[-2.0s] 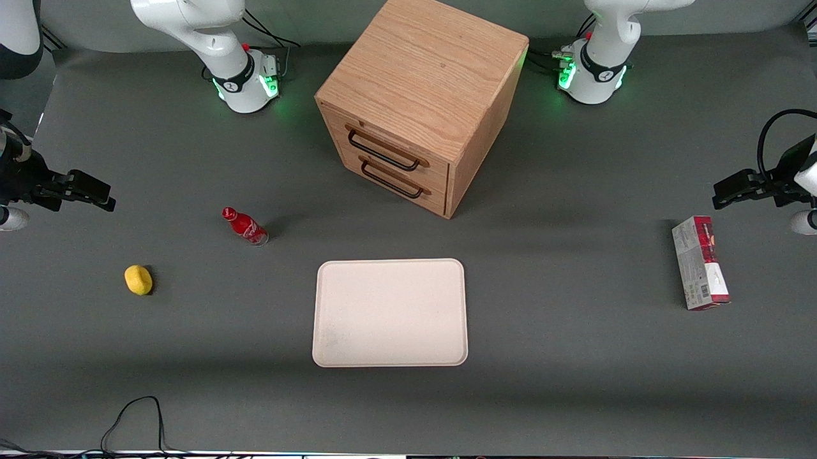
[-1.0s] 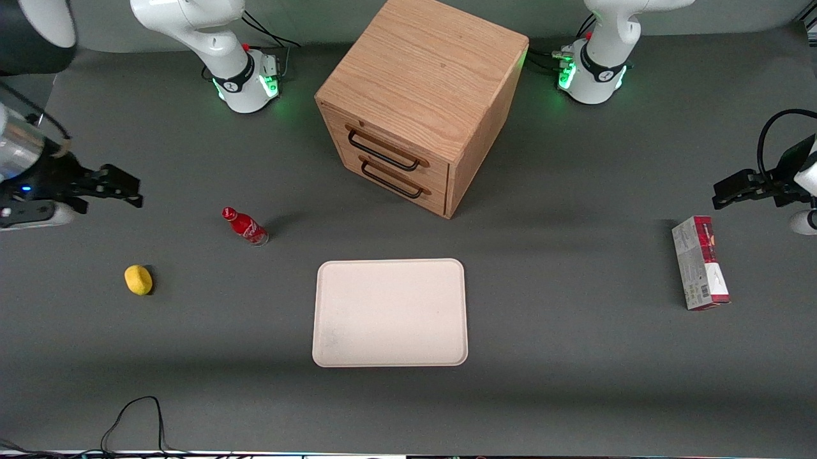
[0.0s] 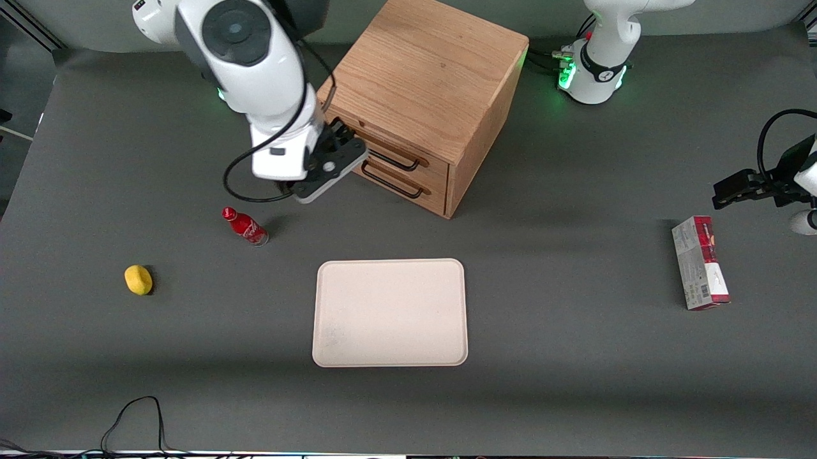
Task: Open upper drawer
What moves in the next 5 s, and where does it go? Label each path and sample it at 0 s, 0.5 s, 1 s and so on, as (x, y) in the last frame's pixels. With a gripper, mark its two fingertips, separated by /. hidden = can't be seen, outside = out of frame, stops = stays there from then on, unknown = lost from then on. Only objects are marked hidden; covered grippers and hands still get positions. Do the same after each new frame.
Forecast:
wooden upper drawer with black handle: (411, 102) (411, 102) (411, 102) (411, 102) (411, 102) (411, 102) (411, 102) (411, 102) (408, 107) (401, 118) (389, 139)
gripper: (305, 190)/(343, 161) (347, 165)/(377, 132) (354, 163)/(380, 126) (358, 171)/(381, 135) (359, 182)/(381, 147) (360, 187)/(381, 154) (361, 189)/(382, 156) (361, 194)/(381, 161) (354, 200)/(375, 167) (348, 207)/(370, 175) (333, 230)/(357, 197)

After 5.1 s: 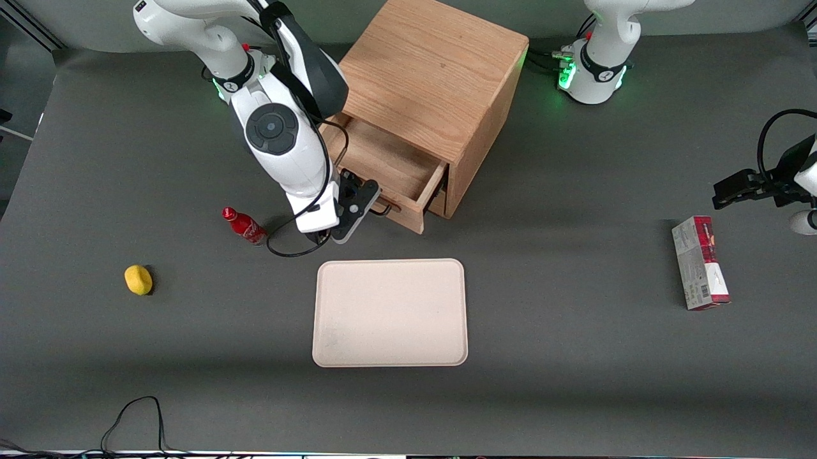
wooden upper drawer with black handle: (386, 144) (378, 158) (367, 175) (360, 186) stops
gripper: (330, 235)/(354, 202) (321, 250)/(346, 218) (305, 266)/(332, 233) (293, 278)/(321, 246) (292, 280)/(320, 248) (287, 283)/(316, 250) (266, 269)/(300, 232) (173, 236)/(225, 214) (87, 234)/(142, 225) (58, 221)/(108, 216) (63, 221)/(113, 217)

